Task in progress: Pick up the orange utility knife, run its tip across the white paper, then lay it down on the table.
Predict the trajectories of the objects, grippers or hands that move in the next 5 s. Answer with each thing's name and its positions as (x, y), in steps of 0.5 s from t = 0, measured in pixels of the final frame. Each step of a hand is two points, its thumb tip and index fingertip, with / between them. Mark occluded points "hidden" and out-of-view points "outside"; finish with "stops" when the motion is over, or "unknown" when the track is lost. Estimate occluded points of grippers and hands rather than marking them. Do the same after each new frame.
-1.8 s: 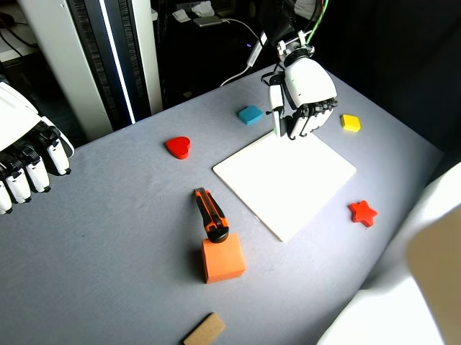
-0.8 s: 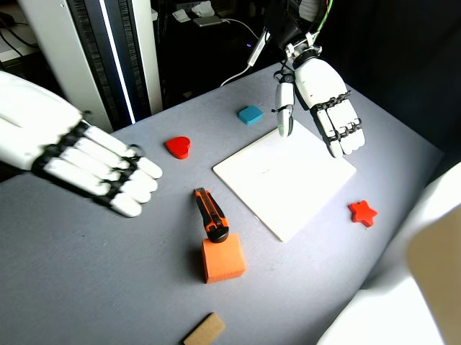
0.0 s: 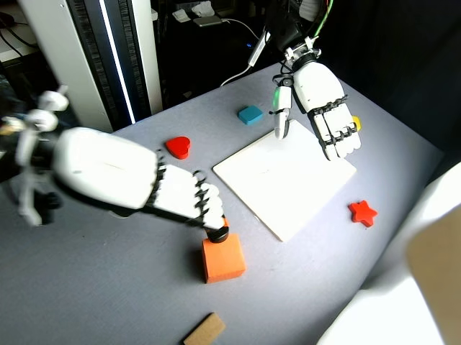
orange and black utility knife: (212, 214) (212, 214) (212, 214) (212, 214) (212, 214) (215, 214) (216, 217) hidden (235, 186) (258, 170) (288, 146)
orange cube: (223, 259) (223, 259) (223, 259) (223, 259) (223, 259) (223, 259) (209, 267) (200, 272) stops
left robot hand: (147, 201)/(216, 190) (179, 208)/(242, 206) (191, 213)/(248, 207) (202, 218)/(254, 208) (203, 226)/(255, 216) (207, 226)/(248, 218) (207, 236)/(231, 216) (213, 235)/(226, 208) (229, 222)/(237, 193) (266, 200)/(266, 171) (306, 172)/(297, 149)
right robot hand: (279, 138)/(332, 159) (284, 139)/(337, 159) (285, 139)/(337, 159) (286, 139)/(338, 160) (285, 140)/(337, 160) (285, 140)/(336, 160) (286, 140)/(336, 160) (286, 141)/(336, 161) (294, 143)/(345, 162) (308, 148)/(360, 163) (322, 151)/(374, 164)

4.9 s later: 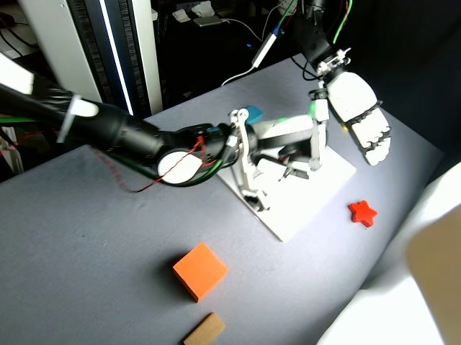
orange and black utility knife: (288, 148) (289, 135) (277, 137) (262, 141) (247, 145) (233, 150) (224, 152) hidden (168, 186) (168, 195) (172, 193)
left robot hand: (305, 176)/(297, 151) (308, 157)/(299, 139) (298, 156)/(287, 139) (284, 160)/(272, 142) (270, 164)/(257, 145) (257, 170)/(243, 148) (233, 182)/(229, 156) (189, 195)/(202, 172) (161, 203)/(178, 189) (156, 207)/(181, 198) (146, 196)/(173, 193)
right robot hand: (321, 151)/(373, 164) (327, 151)/(379, 163) (334, 150)/(386, 162) (341, 150)/(394, 161) (347, 150)/(400, 160) (346, 150)/(399, 161) (339, 152)/(392, 166) (312, 153)/(363, 174) (278, 151)/(325, 176) (261, 147)/(306, 173) (257, 145)/(294, 170)

